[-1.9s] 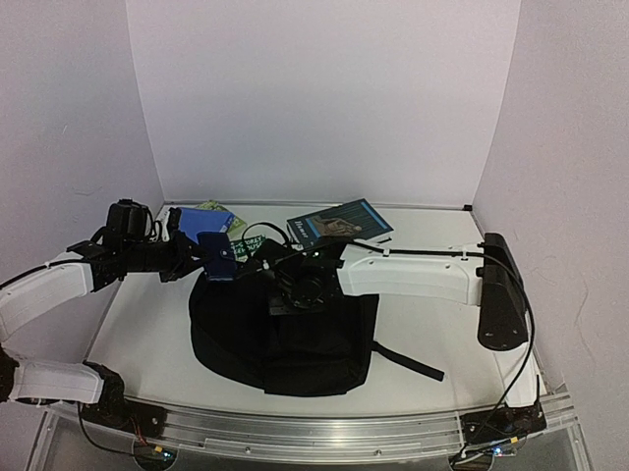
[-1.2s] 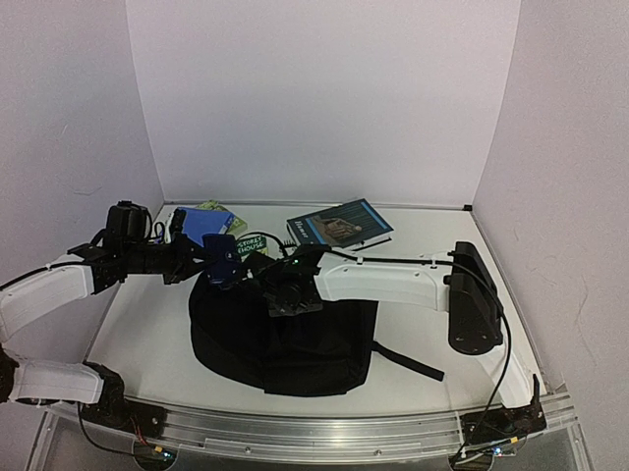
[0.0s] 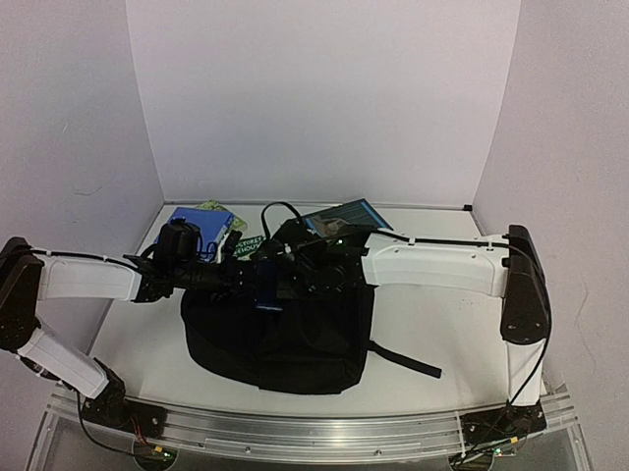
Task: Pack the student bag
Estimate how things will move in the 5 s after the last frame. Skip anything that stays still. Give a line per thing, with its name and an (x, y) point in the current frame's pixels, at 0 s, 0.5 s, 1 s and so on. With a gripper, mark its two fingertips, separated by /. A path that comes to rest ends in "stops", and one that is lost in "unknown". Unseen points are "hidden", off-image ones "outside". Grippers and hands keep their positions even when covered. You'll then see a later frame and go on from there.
dark blue smartphone: (267, 285) (273, 295) (282, 302) hidden hidden hidden hidden hidden hidden hidden hidden
left gripper: (264, 280)/(262, 285) (270, 289)/(268, 294) (280, 293)/(278, 298) (294, 288)/(292, 293) (277, 280)/(268, 289) (261, 271)/(244, 285) (251, 266)/(229, 283) (251, 266)/(230, 284) (252, 267)/(230, 285) (252, 267)/(230, 285) (275, 263)/(253, 277)
right gripper: (269, 279)/(272, 283) (273, 277)/(276, 281) (277, 274)/(280, 278) (279, 274)/(282, 278) (275, 280)/(279, 284) (272, 286)/(275, 290) (271, 287)/(276, 292) (276, 280)/(281, 284) (281, 273)/(286, 276) stops

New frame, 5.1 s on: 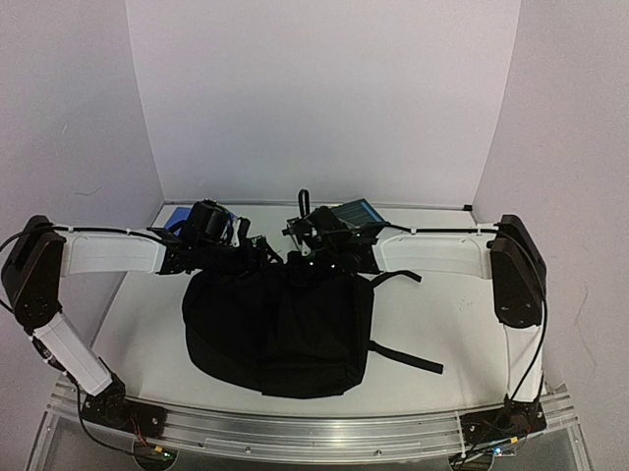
black backpack: (280, 328) (281, 337) (281, 343) (281, 348) (278, 366) stops
left gripper: (284, 262)/(261, 275) (298, 264)/(277, 276) (300, 270)/(281, 285) (300, 271)/(282, 286) (298, 277)/(281, 290) (289, 290)/(275, 299) (281, 303)/(270, 308) (277, 310)/(268, 312) stops
right gripper: (286, 276)/(290, 279) (292, 288)/(296, 291) (289, 305)/(293, 308) (287, 313)/(291, 316) (279, 331)/(283, 334) (280, 331)/(283, 334) (280, 332)/(284, 334) (280, 338)/(284, 341) (279, 349)/(283, 352) (278, 360)/(282, 363) (280, 370)/(284, 373)

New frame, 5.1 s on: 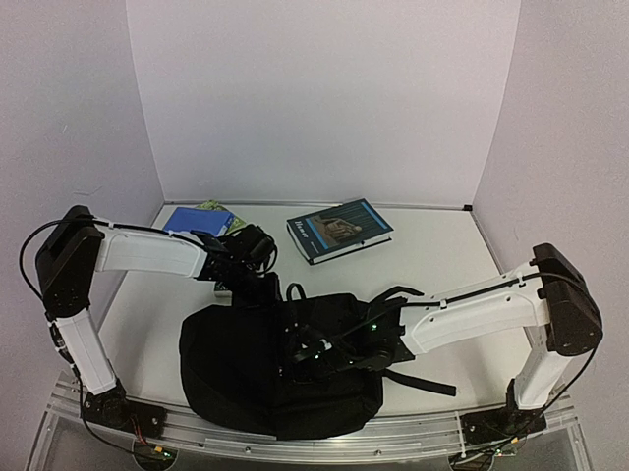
black backpack: (282, 366) (282, 366) (282, 366) (288, 356) (296, 343) (297, 340) (299, 340) (301, 345) (303, 344) (310, 340) (341, 326)
left gripper: (274, 312)/(269, 313) (291, 321)/(273, 327) (285, 331)/(276, 335) (291, 322)/(287, 324) (296, 309)/(293, 311) (294, 305)/(290, 307) (293, 297)/(285, 301) (275, 279)/(255, 289) (231, 289)/(210, 297) (223, 319)/(213, 325) (264, 280)/(253, 286)
right gripper: (280, 371)/(284, 374) (280, 371)/(284, 374) (281, 371)/(285, 373) (289, 362)/(293, 365) (300, 357)/(304, 360) (306, 364)/(310, 367) (313, 372)/(317, 375) (308, 364)/(313, 370) (291, 320)/(302, 334) (283, 313)/(308, 328) (322, 289)/(341, 311)

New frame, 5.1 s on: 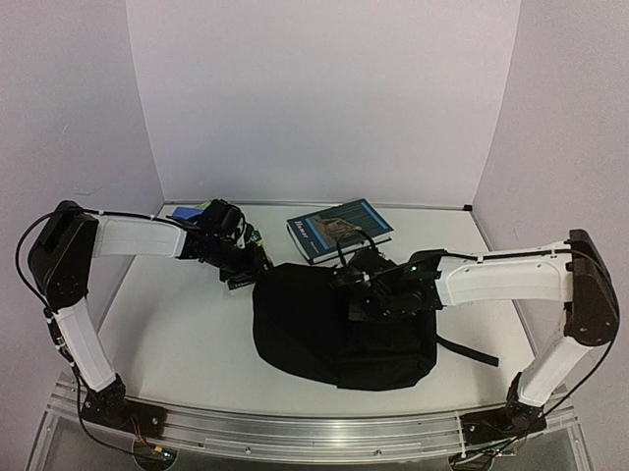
black backpack: (347, 324) (357, 331) (369, 343) (366, 346) (356, 340) (343, 331) (345, 331) (346, 332) (349, 327) (353, 319) (363, 319)
left gripper: (272, 273)/(261, 279) (276, 299)/(267, 306) (286, 313)/(274, 320) (277, 284)/(256, 294) (279, 264)/(254, 276) (290, 257)/(265, 270) (301, 260)/(284, 269) (313, 263)/(303, 267) (306, 259)/(300, 262) (286, 251)/(282, 255) (274, 273)/(271, 276)
right gripper: (330, 285)/(348, 307) (344, 282)/(353, 293) (348, 290)/(355, 296) (349, 297)/(355, 301) (346, 289)/(351, 293) (341, 272)/(345, 277) (342, 272)/(346, 277) (344, 273)/(347, 278) (349, 270)/(352, 275) (356, 265)/(360, 270) (364, 273)/(368, 278)

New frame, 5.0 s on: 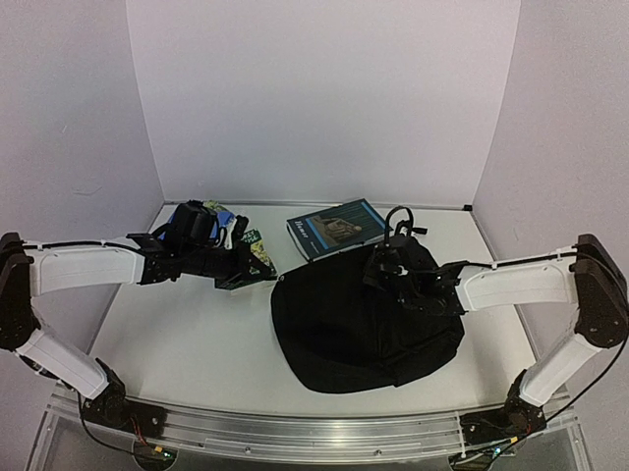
left gripper: (273, 275)/(270, 278) (270, 283)/(267, 286) (273, 275)/(265, 282) (258, 263)/(236, 278) (242, 264)/(218, 283) (246, 271)/(222, 290) (248, 274)/(224, 293) (256, 271)/(231, 289) (278, 266)/(252, 280) (299, 274)/(279, 282) (295, 280)/(288, 283)
right gripper: (365, 274)/(369, 279) (353, 264)/(359, 275) (327, 247)/(339, 268) (285, 281)/(299, 299) (272, 284)/(286, 300) (292, 291)/(303, 302) (293, 298)/(301, 305) (294, 304)/(299, 308) stops

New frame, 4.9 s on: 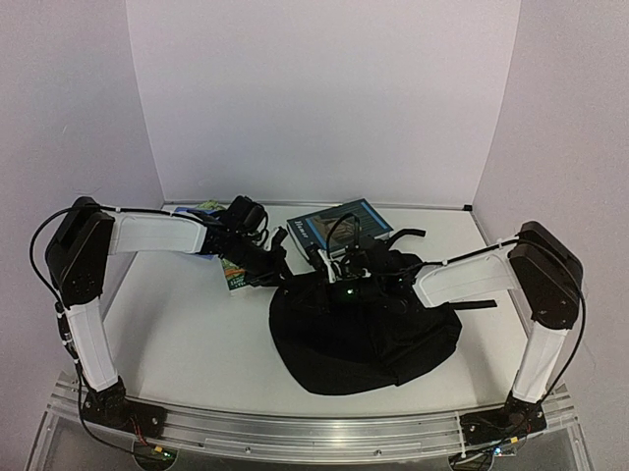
black backpack: (362, 323) (358, 318) (354, 314) (353, 312) (353, 312) (348, 312) (336, 313) (325, 314) stops
left gripper: (295, 283)/(288, 286) (294, 271)/(288, 274) (294, 260)/(289, 263) (291, 247)/(271, 254) (280, 270)/(257, 280) (271, 288)/(256, 297) (255, 286)/(244, 292) (239, 283)/(232, 287) (235, 289)/(227, 295) (246, 305)/(232, 319) (253, 315)/(235, 333)
right gripper: (297, 304)/(301, 307) (296, 318)/(300, 321) (294, 333)/(298, 336) (291, 337)/(295, 340) (285, 323)/(291, 329) (287, 326)/(292, 331) (290, 336)/(294, 340) (292, 346)/(297, 349) (293, 351)/(297, 354) stops

